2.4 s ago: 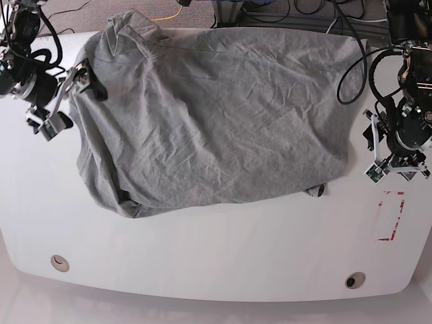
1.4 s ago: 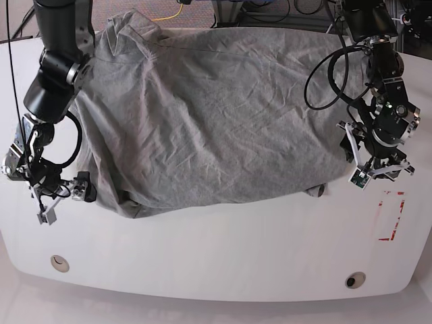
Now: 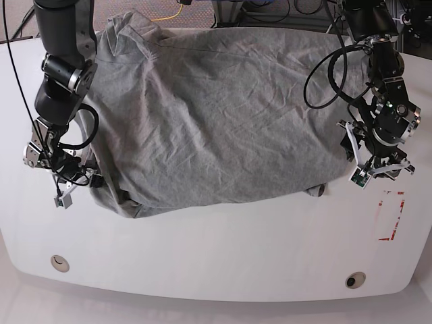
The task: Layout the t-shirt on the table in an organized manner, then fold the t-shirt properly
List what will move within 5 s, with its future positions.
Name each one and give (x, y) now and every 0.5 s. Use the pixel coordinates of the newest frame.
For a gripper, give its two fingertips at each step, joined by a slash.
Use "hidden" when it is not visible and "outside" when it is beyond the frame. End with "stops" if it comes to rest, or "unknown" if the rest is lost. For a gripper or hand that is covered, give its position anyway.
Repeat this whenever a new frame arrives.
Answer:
robot's left gripper: (371, 177)/(350, 164) (387, 177)/(366, 166) (364, 186)/(343, 177) (328, 192)/(309, 186) (315, 201)/(297, 196) (328, 208)/(309, 204) (330, 196)/(312, 193) (325, 195)/(308, 191) (323, 197)/(305, 195) (320, 199)/(311, 199) (313, 200)/(313, 200)
robot's right gripper: (100, 186)/(88, 184) (101, 182)/(100, 182) stops

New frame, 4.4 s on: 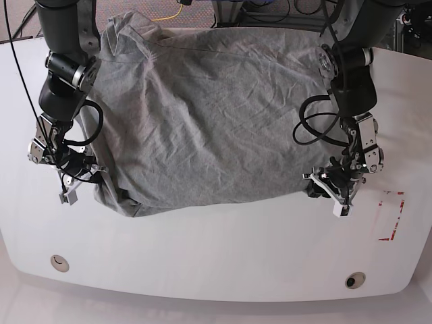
gray t-shirt: (209, 115) (209, 115) (210, 117) (215, 122) (216, 123) (216, 125) (214, 126) (212, 128) stops
robot's left gripper: (323, 198)/(311, 198) (314, 200)/(313, 200) (325, 215)/(324, 215) (341, 232)/(340, 231) (347, 234)/(346, 234) (350, 249)/(349, 248) (350, 248)/(350, 248) (349, 248)/(349, 248) (346, 230)/(341, 230) (367, 228)/(334, 226) (385, 237)/(350, 231)
robot's right gripper: (100, 180)/(99, 180) (100, 180)/(99, 180) (98, 180)/(98, 180) (97, 178)/(96, 177) (96, 178)/(96, 178) (83, 199)/(83, 199) (71, 208)/(71, 208) (64, 208)/(64, 208) (90, 170)/(69, 169) (86, 177)/(56, 176) (90, 167)/(56, 174)

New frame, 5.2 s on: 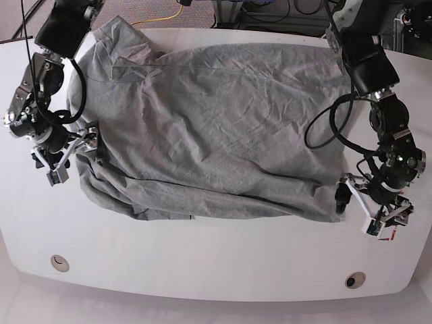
gray t-shirt: (210, 130) (210, 130) (210, 129) (210, 128) (209, 126) (209, 125) (209, 125) (209, 125) (209, 124) (216, 113) (223, 104)
robot's left gripper: (375, 228)/(340, 216) (366, 209)/(331, 193) (365, 206)/(330, 190) (365, 206)/(331, 190) (365, 206)/(331, 190) (360, 206)/(326, 189) (312, 197)/(280, 173) (300, 187)/(268, 168) (300, 176)/(270, 159) (312, 158)/(282, 139) (321, 147)/(291, 126)
robot's right gripper: (103, 158)/(70, 166) (131, 142)/(116, 147) (144, 121)/(143, 122) (147, 100)/(146, 101) (147, 81)/(147, 81) (137, 124)/(137, 124) (120, 163)/(119, 163) (119, 182)/(119, 183) (120, 170)/(120, 170) (123, 148)/(123, 148) (126, 137)/(126, 137)

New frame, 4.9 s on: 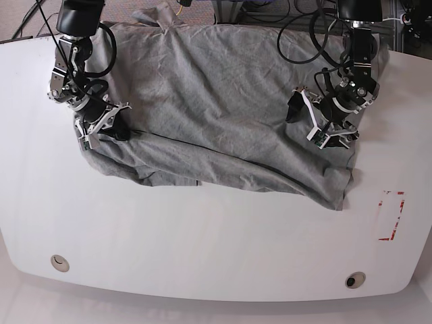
gray t-shirt: (223, 104) (223, 104) (223, 104) (224, 104) (224, 104) (223, 105) (217, 111) (216, 114) stops
robot's left gripper: (320, 147)/(290, 126) (325, 158)/(294, 137) (325, 156)/(295, 135) (326, 158)/(295, 137) (326, 161)/(296, 141) (326, 161)/(296, 141) (327, 162)/(296, 141) (327, 162)/(297, 141) (330, 162)/(300, 141) stops
robot's right gripper: (126, 136)/(126, 136) (121, 155)/(105, 160) (130, 191)/(103, 196) (143, 182)/(117, 188) (149, 181)/(134, 185) (146, 182)/(145, 182) (123, 215)/(123, 215) (121, 232)/(120, 232) (134, 242)/(110, 245) (120, 229)/(89, 235) (94, 186)/(63, 191)

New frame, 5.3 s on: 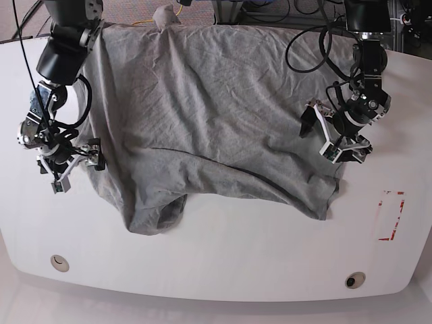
gray t-shirt: (215, 115) (214, 115) (214, 115) (209, 116) (200, 117) (192, 117) (192, 117) (192, 117) (191, 119) (191, 127) (191, 136)
robot's left gripper: (333, 162)/(303, 141) (333, 162)/(303, 141) (333, 163)/(303, 142) (333, 163)/(303, 142) (333, 163)/(303, 142) (333, 165)/(303, 144) (312, 175)/(284, 154) (283, 150)/(283, 150) (283, 151)/(283, 151) (295, 165)/(295, 165) (317, 178)/(317, 178)
robot's right gripper: (100, 172)/(69, 174) (107, 164)/(83, 164) (95, 165)/(95, 165) (74, 171)/(73, 171) (76, 185)/(58, 184) (75, 182)/(42, 187) (106, 152)/(88, 157) (109, 135)/(109, 135) (113, 127)/(113, 127) (106, 150)/(105, 150) (116, 163)/(116, 163)

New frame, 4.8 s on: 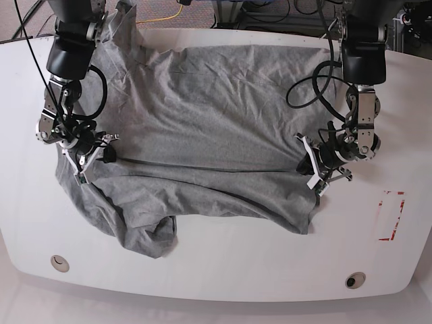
gray t-shirt: (191, 135) (191, 137) (192, 138) (192, 138) (192, 138) (197, 138) (202, 139) stops
robot's left gripper: (303, 175)/(303, 174) (326, 181)/(326, 181) (319, 198)/(319, 198) (300, 209)/(299, 209) (294, 200)/(293, 200) (324, 200)/(324, 200) (330, 206)/(330, 206) (331, 211)/(331, 211) (319, 181)/(319, 181) (333, 166)/(320, 157) (337, 160)/(316, 147)
robot's right gripper: (112, 160)/(112, 160) (115, 163)/(115, 163) (105, 191)/(104, 191) (110, 197)/(109, 197) (118, 189)/(117, 189) (126, 192)/(125, 192) (123, 206)/(122, 206) (103, 188)/(101, 188) (104, 150)/(102, 150) (113, 112)/(91, 114) (95, 93)/(74, 90)

